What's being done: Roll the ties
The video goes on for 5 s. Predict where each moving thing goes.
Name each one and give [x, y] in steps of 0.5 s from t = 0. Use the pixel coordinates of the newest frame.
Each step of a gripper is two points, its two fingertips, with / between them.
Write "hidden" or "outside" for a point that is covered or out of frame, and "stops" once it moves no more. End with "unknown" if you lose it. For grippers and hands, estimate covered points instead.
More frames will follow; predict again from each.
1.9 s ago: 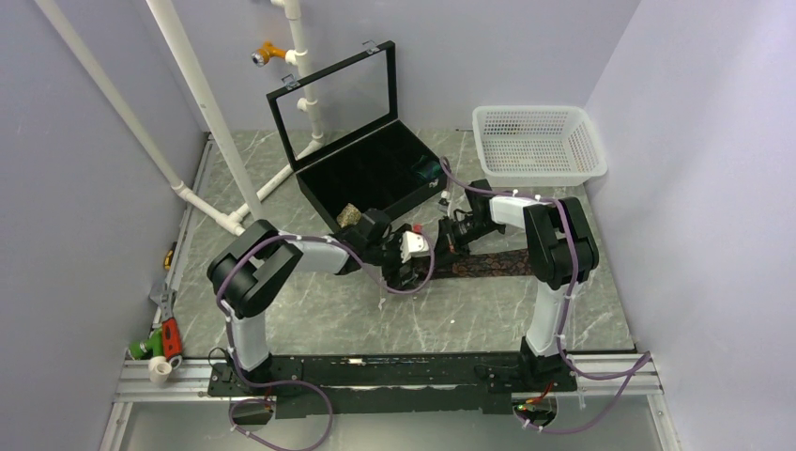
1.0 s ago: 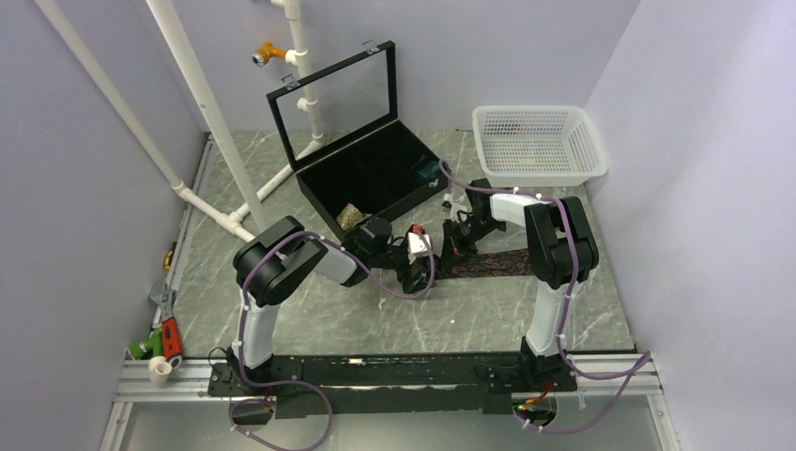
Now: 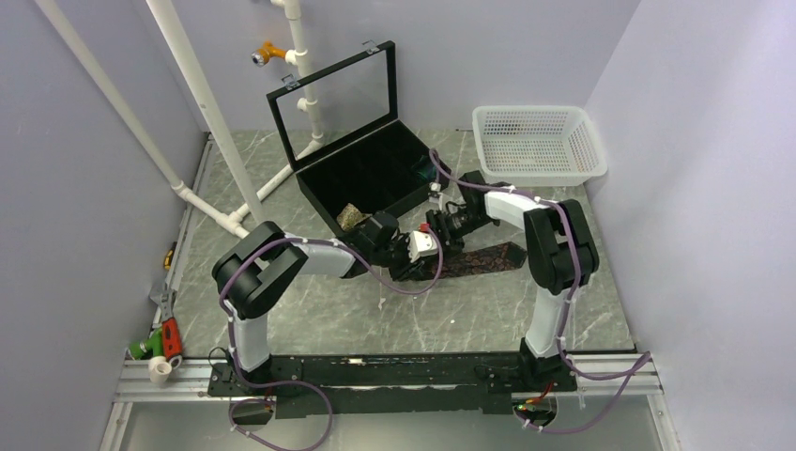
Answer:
dark patterned tie: [464, 263] [466, 263] [470, 262] [470, 262] [470, 262] [455, 258] [446, 263] stops
robot's left gripper: [419, 266]/[421, 275] [415, 255]/[421, 280] [411, 221]/[420, 255] [426, 254]/[428, 284] [437, 261]/[437, 274] [421, 259]/[421, 271] [408, 259]/[410, 270] [409, 262]/[411, 273] [410, 262]/[411, 274] [410, 262]/[411, 274] [410, 258]/[412, 284]
robot's right gripper: [420, 259]/[429, 262] [428, 266]/[428, 266] [439, 271]/[439, 271] [439, 271]/[439, 271] [439, 271]/[439, 271] [457, 256]/[458, 256] [453, 271]/[453, 271] [437, 262]/[447, 264] [413, 259]/[419, 261] [411, 262]/[418, 265] [422, 268]/[422, 268]

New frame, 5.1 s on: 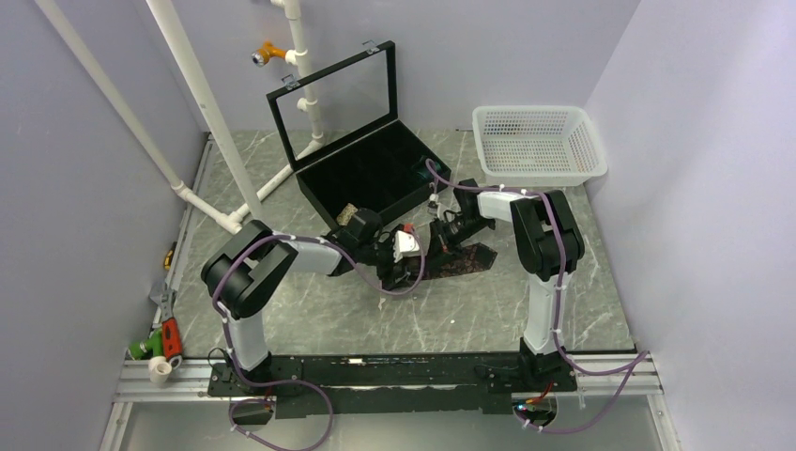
robot's left gripper: [410, 256]/[413, 284] [423, 254]/[424, 282] [423, 265]/[423, 276] [417, 265]/[418, 275] [410, 262]/[414, 272] [411, 264]/[414, 274] [410, 260]/[414, 278] [417, 249]/[418, 280] [434, 262]/[434, 274] stops
robot's right gripper: [424, 269]/[425, 269] [429, 272]/[429, 272] [439, 255]/[443, 256] [444, 261]/[446, 262] [438, 264]/[443, 264] [410, 260]/[420, 263] [417, 264]/[418, 264] [434, 269]/[434, 269] [435, 268]/[435, 268] [436, 258]/[445, 260] [428, 263]/[429, 263]

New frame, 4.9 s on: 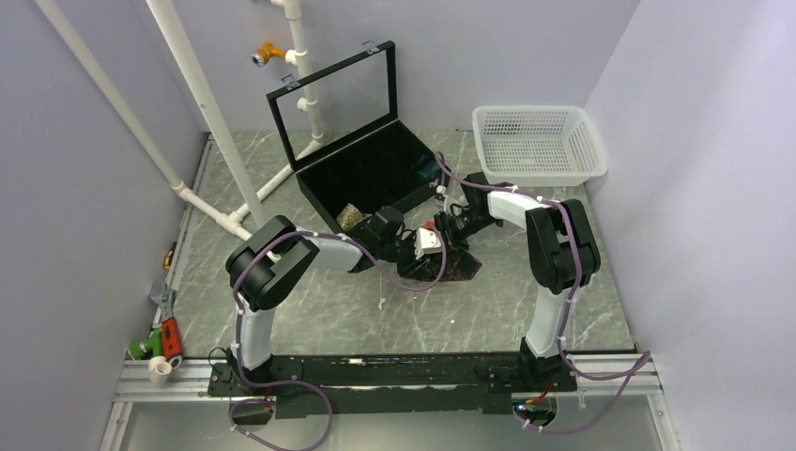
robot's left gripper: [430, 264]/[431, 274] [427, 256]/[431, 282] [445, 243]/[447, 271] [449, 256]/[451, 270] [442, 257]/[443, 271] [439, 258]/[441, 278] [441, 260]/[442, 277] [439, 261]/[440, 274] [440, 262]/[440, 274] [439, 261]/[440, 274] [438, 257]/[437, 286]
robot's right gripper: [427, 263]/[430, 263] [438, 265]/[438, 265] [452, 266]/[452, 266] [451, 266]/[451, 266] [443, 250]/[454, 253] [442, 265]/[442, 265] [451, 272]/[451, 272] [453, 263]/[471, 270] [443, 255]/[457, 265] [442, 263]/[451, 271] [447, 267]/[448, 268]

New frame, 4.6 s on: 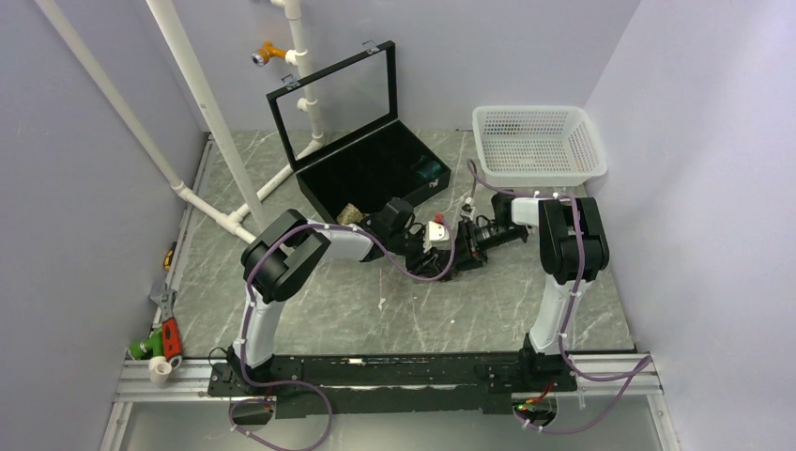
robot's left gripper: [439, 261]/[440, 274] [435, 258]/[435, 288] [436, 255]/[435, 287] [441, 270]/[439, 284] [442, 267]/[437, 292] [443, 274]/[439, 290] [444, 274]/[438, 293] [438, 272]/[433, 301] [435, 274]/[434, 289] [437, 278]/[432, 290] [434, 268]/[428, 299]

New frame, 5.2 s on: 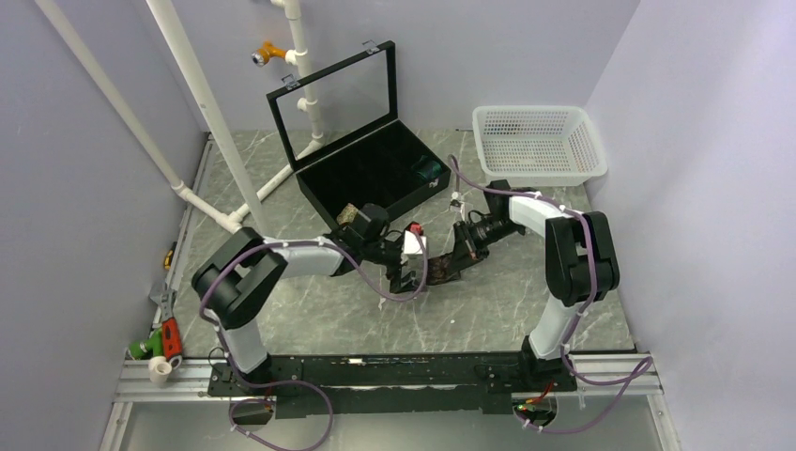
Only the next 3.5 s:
dark patterned tie: [443, 269] [451, 227] [430, 178] [409, 174] [405, 180] stops
robot's left gripper: [427, 256]/[425, 289] [395, 229]/[401, 265] [350, 261]/[359, 295] [325, 257]/[341, 285] [318, 254]/[337, 280] [317, 253]/[336, 280] [317, 255]/[336, 280] [319, 240]/[338, 264]
robot's right gripper: [449, 271]/[449, 271] [460, 230]/[461, 229] [445, 173]/[445, 172] [420, 163]/[420, 162] [416, 177]/[415, 177] [414, 188]/[411, 184] [419, 188]/[405, 167] [437, 175]/[423, 141]

